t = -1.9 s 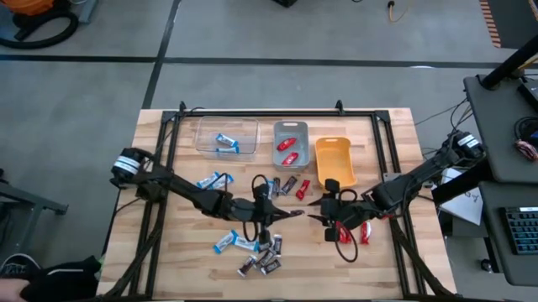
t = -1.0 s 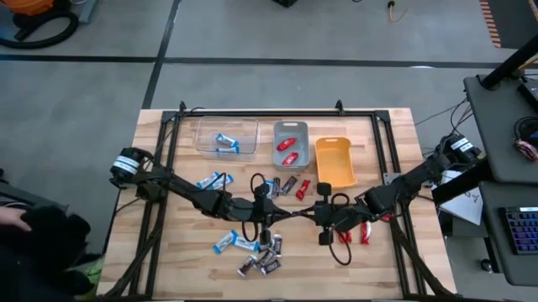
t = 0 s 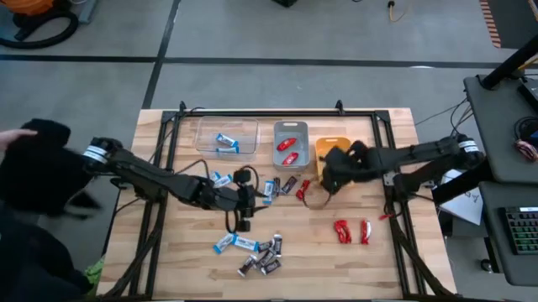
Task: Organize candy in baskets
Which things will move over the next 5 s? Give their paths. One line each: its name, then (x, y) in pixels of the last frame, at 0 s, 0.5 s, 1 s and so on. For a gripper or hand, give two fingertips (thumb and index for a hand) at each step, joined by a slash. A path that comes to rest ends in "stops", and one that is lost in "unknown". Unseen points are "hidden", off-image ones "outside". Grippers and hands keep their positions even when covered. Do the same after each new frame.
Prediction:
hand on the left: (36, 133)/(25, 139) (70, 124)/(62, 134) (105, 116)/(98, 129) (133, 83)/(128, 97) (145, 15)/(140, 28) outside outside outside outside outside outside
robot's left gripper: (267, 197)/(267, 205) (263, 173)/(263, 180) (260, 147)/(260, 152) (261, 149)/(261, 153) (257, 170)/(257, 174) (259, 183)/(258, 187) (247, 188)/(246, 192) (242, 187)/(242, 191) (233, 182)/(234, 186) (224, 195)/(225, 199) (234, 197)/(234, 201)
robot's right gripper: (335, 164)/(336, 163) (346, 157)/(346, 157) (338, 155)/(338, 154) (349, 163)/(350, 162) (335, 161)/(335, 161) (337, 157)/(337, 157) (337, 159)/(338, 159) (336, 160)/(339, 158) (329, 157)/(335, 150) (321, 157)/(326, 150) (315, 180)/(316, 170)

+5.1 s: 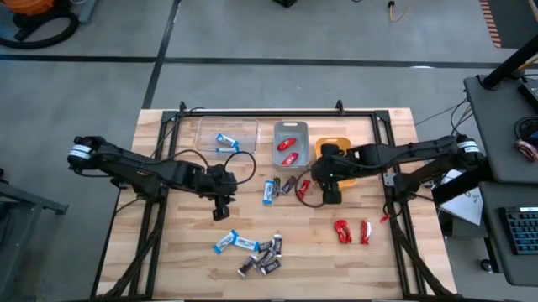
red wrapped candy: (303, 190) hidden hidden hidden hidden hidden hidden (284, 132) (282, 135) stops
robot's left gripper: (234, 195)/(234, 200) (233, 185)/(234, 189) (229, 174)/(230, 178) (229, 172)/(230, 176) (229, 171)/(230, 175) (228, 171)/(230, 175) (227, 172)/(229, 176) (227, 172)/(229, 176) (227, 173)/(228, 177) (227, 173)/(229, 177) (226, 178)/(228, 181)
robot's right gripper: (316, 183)/(316, 173) (310, 189)/(307, 179) (306, 195)/(302, 186) (304, 193)/(300, 185) (303, 191)/(302, 190) (291, 186)/(291, 185) (288, 151)/(288, 150) (287, 133)/(287, 132) (286, 131)/(286, 129) (286, 132)/(287, 127) (290, 141)/(291, 136)

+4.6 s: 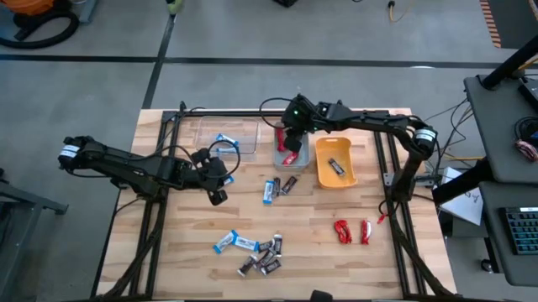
black jacket: hidden hidden hidden hidden hidden hidden hidden (284, 2) (315, 3) (358, 3) (379, 3)
hand on the left: outside outside outside outside outside outside outside outside (286, 13)/(282, 20) (327, 18)/(323, 25) (350, 17)/(346, 24)
robot's left gripper: (227, 173)/(229, 177) (226, 179)/(227, 183) (221, 186)/(223, 190) (221, 180)/(224, 187) (220, 178)/(224, 187) (219, 177)/(223, 185) (218, 177)/(222, 185) (216, 177)/(220, 186) (216, 179)/(221, 187) (217, 182)/(220, 187) (221, 185)/(221, 186)
robot's right gripper: (286, 131)/(288, 126) (290, 145)/(292, 140) (293, 169)/(293, 164) (295, 176)/(295, 171) stops

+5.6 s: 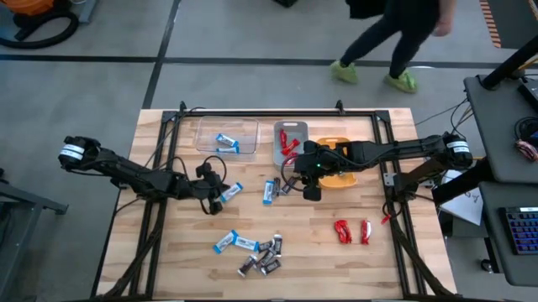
blue and white candy bar: (230, 192) (230, 192) (231, 192) (232, 193) (232, 193) (234, 178) (226, 139) (218, 130) (219, 133) (219, 141) hidden
black jacket: (367, 3) (427, 7) hidden hidden (476, 7) hidden (483, 27) (377, 25) (354, 17) (331, 29) (275, 32)
hand on the right: (436, 28)/(435, 35) (489, 30)/(486, 38) outside outside outside outside outside outside outside outside outside
robot's left gripper: (229, 187)/(229, 187) (231, 189)/(232, 193) (229, 185)/(234, 196) (232, 190)/(233, 194) (236, 190)/(237, 194) (238, 175)/(239, 178) (227, 136)/(230, 139) (219, 126)/(222, 129) (219, 128)/(223, 131) (218, 126)/(224, 131) (231, 131)/(236, 137)

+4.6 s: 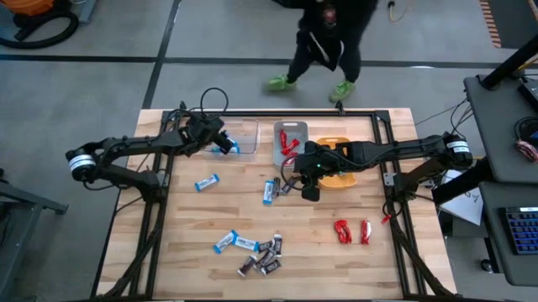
black jacket: (326, 32) (262, 32) (210, 36) (172, 38) (135, 26) hidden hidden hidden hidden hidden hidden
hand on the right: outside outside outside (152, 3)/(150, 12) (134, 3)/(134, 16) outside outside (187, 15)/(192, 24) (186, 22)/(193, 28) (184, 20)/(191, 24) (181, 21)/(187, 26)
robot's left gripper: (218, 126)/(224, 131) (235, 134)/(240, 141) (245, 155)/(248, 164) (246, 156)/(248, 164) (245, 154)/(248, 162) (255, 175)/(256, 184) (259, 194)/(258, 202) (266, 197)/(265, 206) (270, 188)/(272, 196) (276, 188)/(279, 196) (274, 187)/(276, 191)
robot's right gripper: (294, 178)/(294, 173) (296, 177)/(297, 173) (310, 187)/(313, 183) (334, 207)/(336, 204) (344, 224)/(350, 218) (344, 225)/(350, 217) (346, 222)/(350, 213) (338, 218)/(343, 210) (333, 220)/(337, 212) stops

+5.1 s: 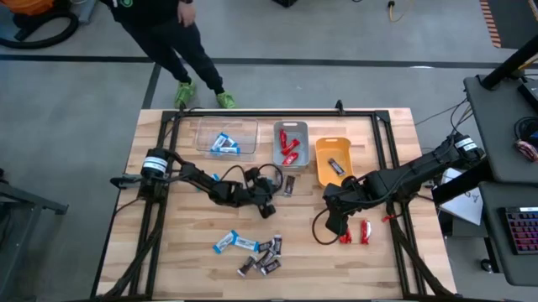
hand on the right: (180, 21)/(186, 26) (178, 23)/(183, 29) (176, 26)/(181, 31) (148, 38)/(150, 43) (113, 52)/(112, 58) (78, 67)/(73, 72) outside outside outside outside outside
robot's left gripper: (275, 188)/(275, 190) (277, 192)/(277, 192) (280, 189)/(280, 189) (279, 191)/(279, 191) (271, 186)/(271, 186) (254, 178)/(254, 178) stops
robot's right gripper: (331, 217)/(334, 210) (323, 213)/(326, 207) (305, 200)/(307, 192) (293, 202)/(295, 190) (279, 203)/(282, 192) (276, 202)/(281, 192) (279, 199)/(280, 197) (277, 199)/(277, 198) (297, 178)/(297, 178) (335, 153)/(335, 153) (335, 154)/(338, 151)

